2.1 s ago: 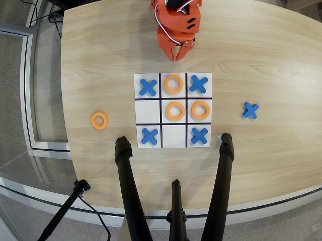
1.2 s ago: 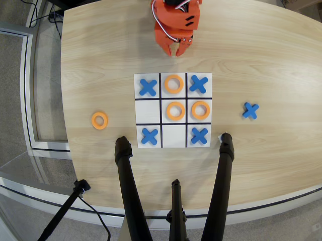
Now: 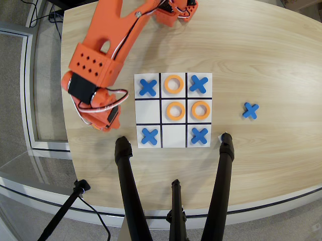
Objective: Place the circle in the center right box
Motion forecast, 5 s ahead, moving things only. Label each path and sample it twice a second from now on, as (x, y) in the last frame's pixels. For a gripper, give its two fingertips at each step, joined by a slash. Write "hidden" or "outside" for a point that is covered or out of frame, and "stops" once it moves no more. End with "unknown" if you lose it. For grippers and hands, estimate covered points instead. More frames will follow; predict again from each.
orange ring: (100, 120) hidden hidden hidden hidden hidden hidden (134, 106) hidden hidden hidden
gripper: (103, 117)/(115, 126) (103, 119)/(114, 127) (100, 118)/(110, 126) (104, 117)/(114, 125) (106, 113)/(116, 121) (107, 111)/(108, 112) (120, 116)/(121, 117) (157, 110)/(159, 111) (153, 114)/(155, 115) (154, 115)/(156, 116) (156, 115)/(157, 116)

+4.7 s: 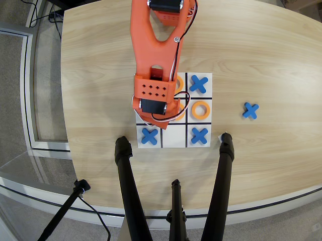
gripper: (156, 115)/(157, 116) (156, 115)/(157, 116) (152, 117)/(159, 121) (147, 111)/(156, 116) (170, 66)/(179, 67) (172, 62)/(180, 63) (170, 61)/(170, 61) (136, 44)/(136, 44) (126, 10)/(126, 10) stops

